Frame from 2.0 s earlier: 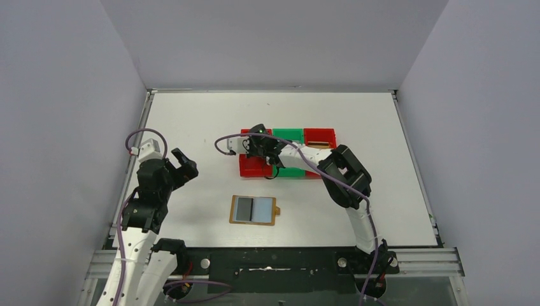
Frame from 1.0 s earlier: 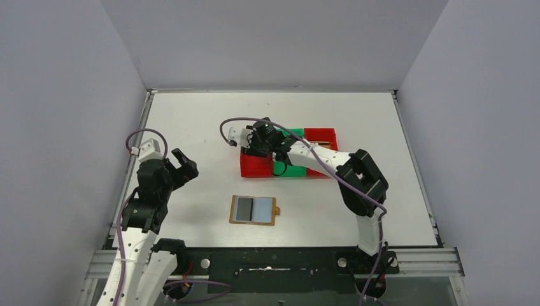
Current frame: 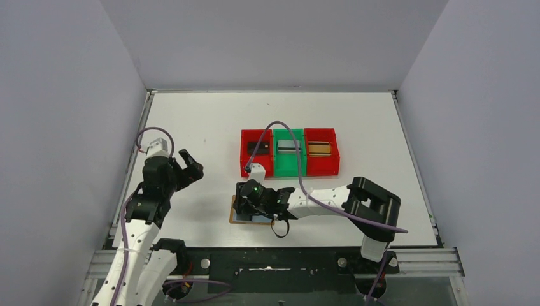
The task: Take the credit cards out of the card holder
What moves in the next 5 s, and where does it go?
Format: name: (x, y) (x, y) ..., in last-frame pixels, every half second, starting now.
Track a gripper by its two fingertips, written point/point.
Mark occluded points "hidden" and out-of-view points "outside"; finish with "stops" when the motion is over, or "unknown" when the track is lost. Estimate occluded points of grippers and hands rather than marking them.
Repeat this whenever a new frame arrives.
robot's left gripper: (180, 175)/(201, 165) (183, 176)/(203, 166) (209, 178)/(221, 174) (235, 204)/(244, 202) (243, 209)/(248, 208) (239, 209)/(246, 207) (242, 210)/(244, 210) (246, 210)/(247, 210) (242, 213)/(245, 213) stops
robot's right gripper: (234, 206)/(241, 205) (245, 207)/(252, 207) (247, 208)/(255, 209) (251, 208)/(255, 209) (252, 208)/(255, 209) (252, 208)/(255, 209) (250, 208)/(255, 209) (250, 206)/(256, 208) (253, 208)/(257, 209) (254, 209)/(256, 210) (258, 210)/(258, 210)

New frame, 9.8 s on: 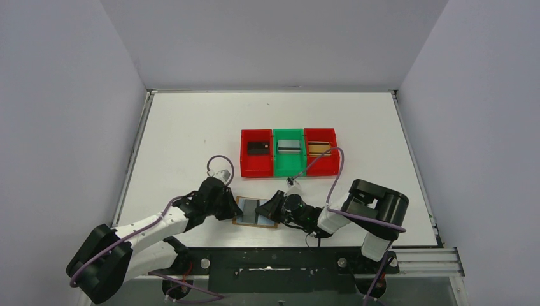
black credit card: (251, 211) (254, 209) (256, 210) (255, 209) (257, 210) (255, 210) (256, 210) (258, 210) (260, 210) (265, 202) (271, 188)
robot's left gripper: (242, 213)/(242, 213) (243, 210)/(243, 210) (242, 208)/(242, 208) (242, 209)/(242, 209) (238, 211)/(239, 211) (234, 203)/(239, 202) (247, 212)/(251, 212) (247, 213)/(249, 213) (246, 213)/(247, 213) (245, 213)/(246, 213) (237, 198)/(249, 196)
robot's right gripper: (256, 211)/(256, 211) (259, 209)/(259, 209) (261, 209)/(261, 210) (259, 209)/(259, 209) (262, 211)/(262, 211) (260, 210)/(260, 210) (260, 210)/(260, 210) (259, 209)/(260, 210) (259, 209)/(259, 209) (269, 206)/(269, 206) (279, 197)/(279, 197)

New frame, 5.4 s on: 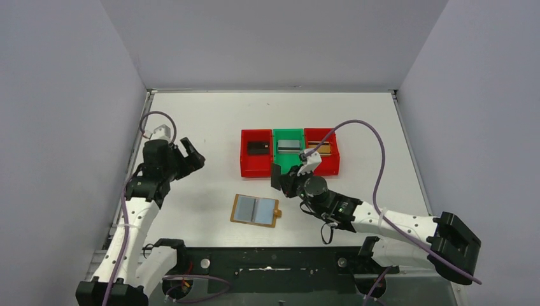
black credit card: (276, 176) hidden hidden hidden hidden hidden hidden hidden hidden hidden (259, 148)
robot's left gripper: (185, 167)/(204, 158) (178, 170)/(198, 160) (170, 170)/(190, 159) stops
robot's right gripper: (277, 176)/(277, 176) (262, 156)/(262, 156) (252, 154)/(252, 154) (257, 149)/(257, 149) (254, 145)/(254, 145) (256, 144)/(256, 144) (256, 146)/(256, 144) (260, 149)/(260, 143) (259, 151)/(260, 143) (258, 142)/(267, 132) (247, 186)/(261, 185)

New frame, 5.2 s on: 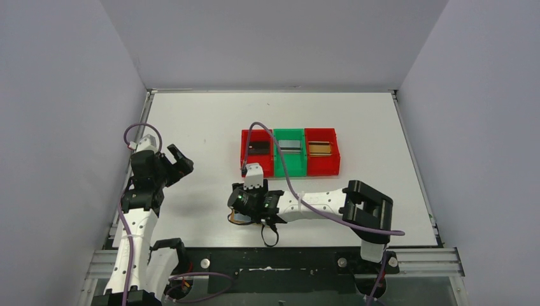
robot's left gripper: (172, 173)/(191, 161) (171, 173)/(190, 161) (171, 173)/(190, 161) (172, 173)/(191, 161) (173, 172)/(192, 161) (175, 173)/(194, 162) (170, 173)/(189, 162) (168, 174)/(187, 162) (184, 173)/(202, 164) (236, 200)/(249, 197) (240, 210)/(250, 207)
robot's right gripper: (239, 200)/(253, 198) (237, 206)/(250, 205) (243, 205)/(247, 205) (246, 207)/(248, 207) (260, 205)/(268, 206) (264, 197)/(277, 197) (230, 210)/(243, 207) (239, 215)/(244, 214) (249, 212)/(250, 212) (248, 206)/(248, 206) (245, 207)/(247, 207)

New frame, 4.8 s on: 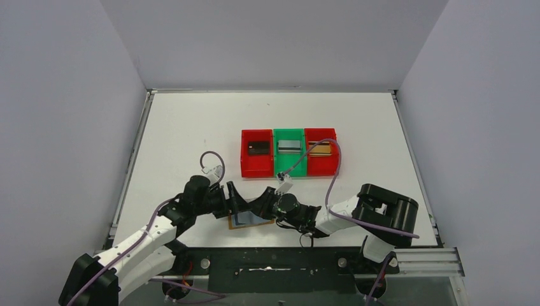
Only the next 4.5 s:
robot's left gripper: (240, 210)/(251, 207) (241, 213)/(248, 210) (246, 209)/(248, 208) (263, 216)/(267, 215) (261, 203)/(267, 202) (259, 217)/(265, 216) (246, 205)/(253, 203) (230, 209)/(239, 205) (230, 211)/(238, 207) (238, 217)/(245, 215)
robot's right gripper: (246, 205)/(247, 206) (250, 206)/(253, 207) (267, 199)/(276, 201) (279, 201)/(291, 206) (286, 202)/(298, 208) (282, 204)/(297, 212) (276, 203)/(289, 208) (250, 201)/(262, 203) (246, 208)/(255, 210) (251, 209)/(255, 210)

